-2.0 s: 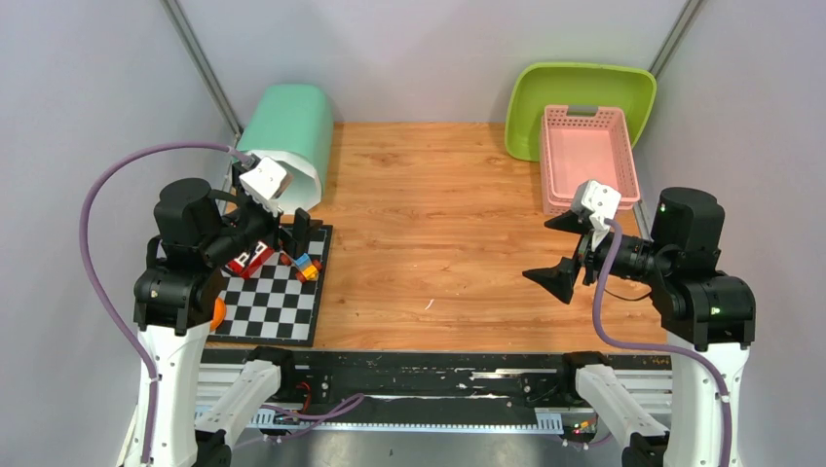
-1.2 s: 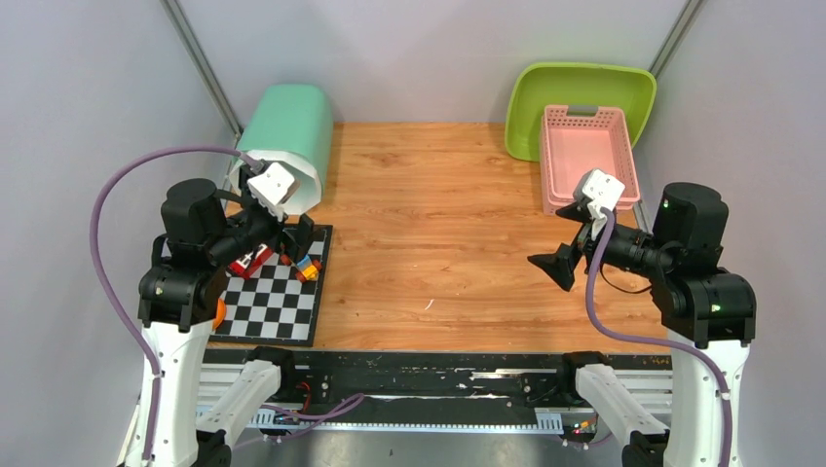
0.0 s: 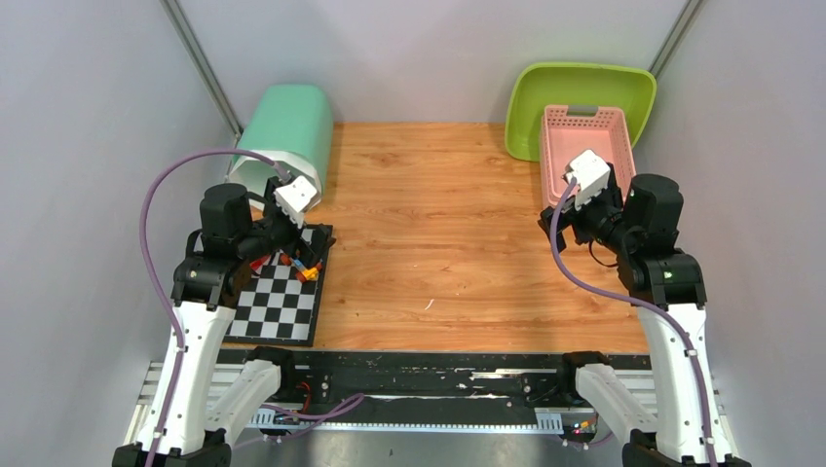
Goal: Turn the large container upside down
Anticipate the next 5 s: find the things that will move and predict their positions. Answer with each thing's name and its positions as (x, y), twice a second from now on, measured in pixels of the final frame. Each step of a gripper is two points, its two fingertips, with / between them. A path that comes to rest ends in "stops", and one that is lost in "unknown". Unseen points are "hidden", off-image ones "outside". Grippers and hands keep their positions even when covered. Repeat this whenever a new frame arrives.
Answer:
pink perforated basket: (589, 159) (589, 159) (589, 159) (589, 159) (589, 159) (589, 159) (587, 164) (587, 172) (585, 179) (585, 186) (585, 192)
robot's right gripper: (539, 220)/(576, 192) (549, 202)/(589, 183) (543, 193)/(580, 176) (536, 193)/(570, 177) (536, 193)/(567, 178) (547, 198)/(573, 185) (547, 216)/(568, 200) (550, 228)/(567, 213) (553, 235)/(570, 220) (554, 245)/(572, 228) (556, 248)/(573, 232)

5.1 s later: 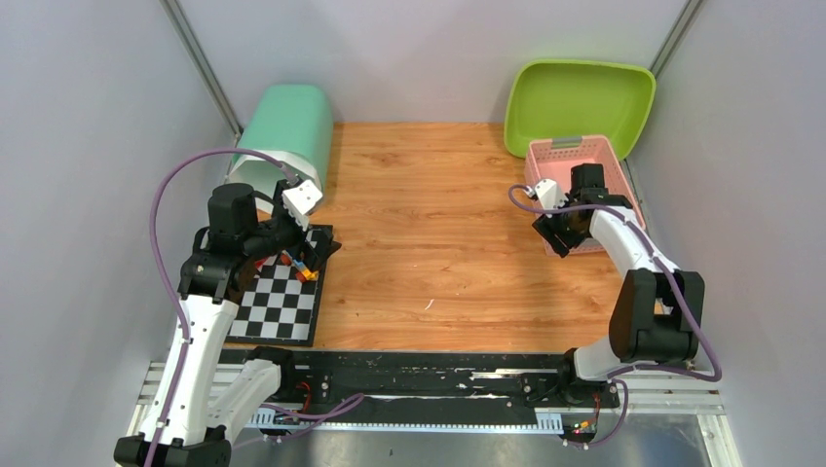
pink perforated basket: (585, 194) (585, 197) (585, 197) (585, 197) (563, 203) (520, 209) (481, 203) (448, 187) (426, 159) (423, 150) (422, 142)
robot's right gripper: (555, 250)/(573, 234) (552, 252)/(573, 235) (543, 225)/(566, 212) (543, 223)/(555, 216) (541, 244)/(546, 241) (512, 260)/(515, 256) (488, 253)/(490, 247) (465, 230)/(465, 224) (451, 198)/(451, 191) (440, 176)/(441, 164) (440, 170)/(442, 141)

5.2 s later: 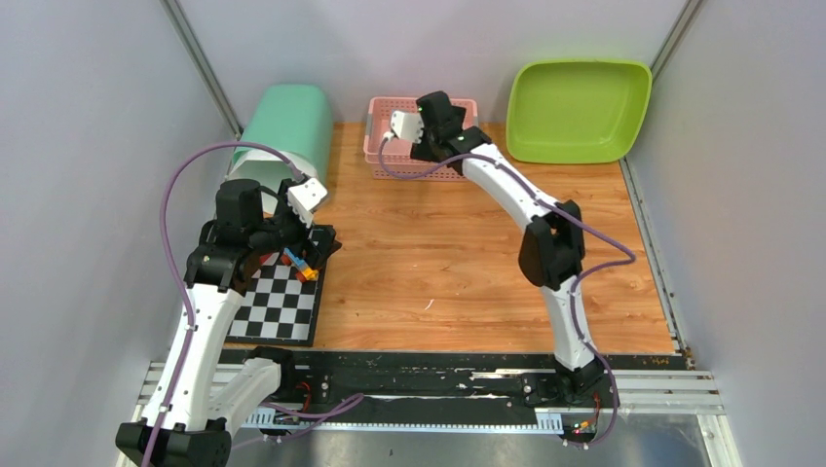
large green tub: (578, 111) (578, 111) (578, 111) (578, 111) (578, 111) (578, 111) (578, 111) (576, 112) (572, 118) (561, 131) (559, 153)
robot's right gripper: (445, 147)/(453, 115) (482, 133)/(507, 103) (507, 129)/(538, 117) (490, 118)/(520, 109) (488, 114)/(516, 109) (495, 115)/(519, 112) (503, 114)/(516, 113) (507, 120)/(509, 120) (508, 130)/(510, 129) (506, 138)/(509, 138) (513, 171)/(515, 170)

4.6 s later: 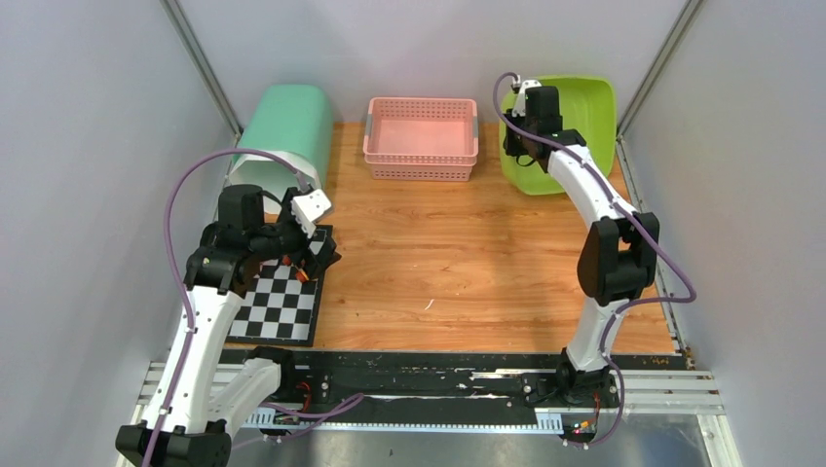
large green tub: (558, 134) (559, 160) (536, 175) (504, 206) (491, 206) (490, 218) (514, 212) (533, 212) (541, 213) stops
robot's left gripper: (318, 222)/(341, 254) (319, 219)/(342, 253) (322, 207)/(346, 242) (326, 188)/(352, 220) (326, 173)/(355, 200) (326, 167)/(357, 191) (327, 165)/(358, 189) (330, 166)/(360, 190) (348, 165)/(376, 190) (370, 174)/(397, 200) (371, 173)/(398, 200)
robot's right gripper: (506, 144)/(508, 143) (515, 185)/(518, 184) (513, 198)/(515, 197) (492, 208)/(494, 208) (481, 187)/(481, 188) (480, 186)/(480, 188) (532, 167)/(532, 169) (565, 167)/(563, 173) (575, 167)/(572, 180) (583, 166)/(577, 183) (586, 162)/(581, 183)

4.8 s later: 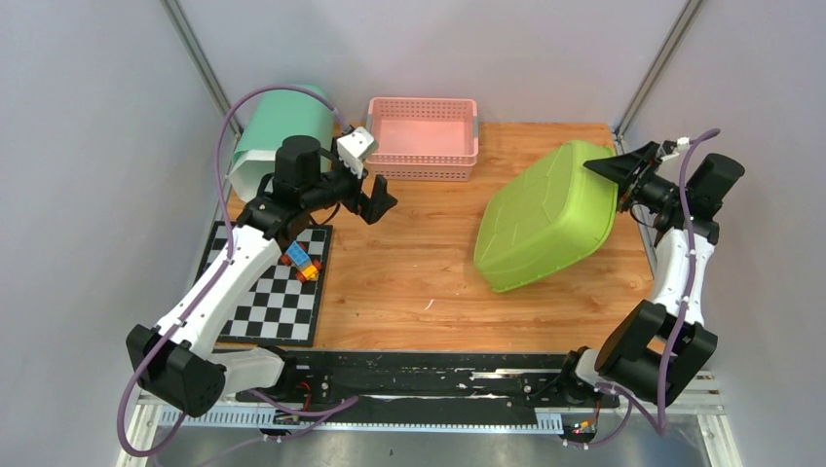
large green tub: (546, 215) (536, 223) (529, 227) (525, 227) (520, 228) (515, 228) (511, 228) (507, 228) (504, 228) (502, 228) (496, 231)
robot's left gripper: (371, 173)/(398, 199) (372, 173)/(399, 200) (374, 175)/(401, 202) (372, 176)/(399, 203) (363, 184)/(390, 212) (361, 198)/(387, 226) (364, 200)/(390, 227) (374, 197)/(400, 221) stops
robot's right gripper: (585, 163)/(579, 184) (580, 173)/(577, 193) (576, 184)/(575, 203) (573, 190)/(573, 207) (572, 193)/(569, 211) (569, 195)/(567, 214) (566, 196)/(565, 216) (562, 198)/(563, 218) (562, 196)/(563, 216) (560, 200)/(561, 220) (554, 204)/(556, 224)

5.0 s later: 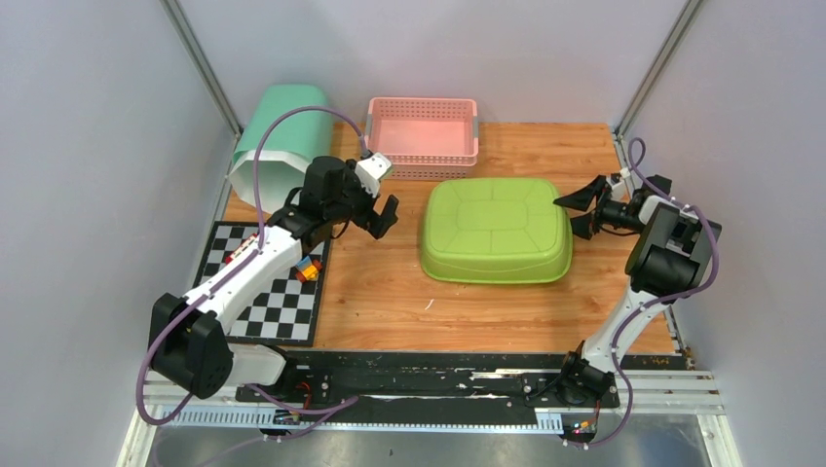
robot's left gripper: (371, 193)/(398, 218) (371, 197)/(397, 222) (371, 197)/(397, 222) (364, 195)/(390, 222) (343, 204)/(368, 237) (334, 221)/(358, 255) stops
robot's right gripper: (554, 203)/(557, 223) (553, 208)/(557, 228) (553, 215)/(564, 235) (565, 204)/(584, 218) (523, 190)/(550, 185) (483, 187)/(507, 176) (485, 184)/(510, 172) (501, 203)/(527, 191) (514, 205)/(541, 194) (528, 212)/(557, 201) (546, 218)/(577, 210)

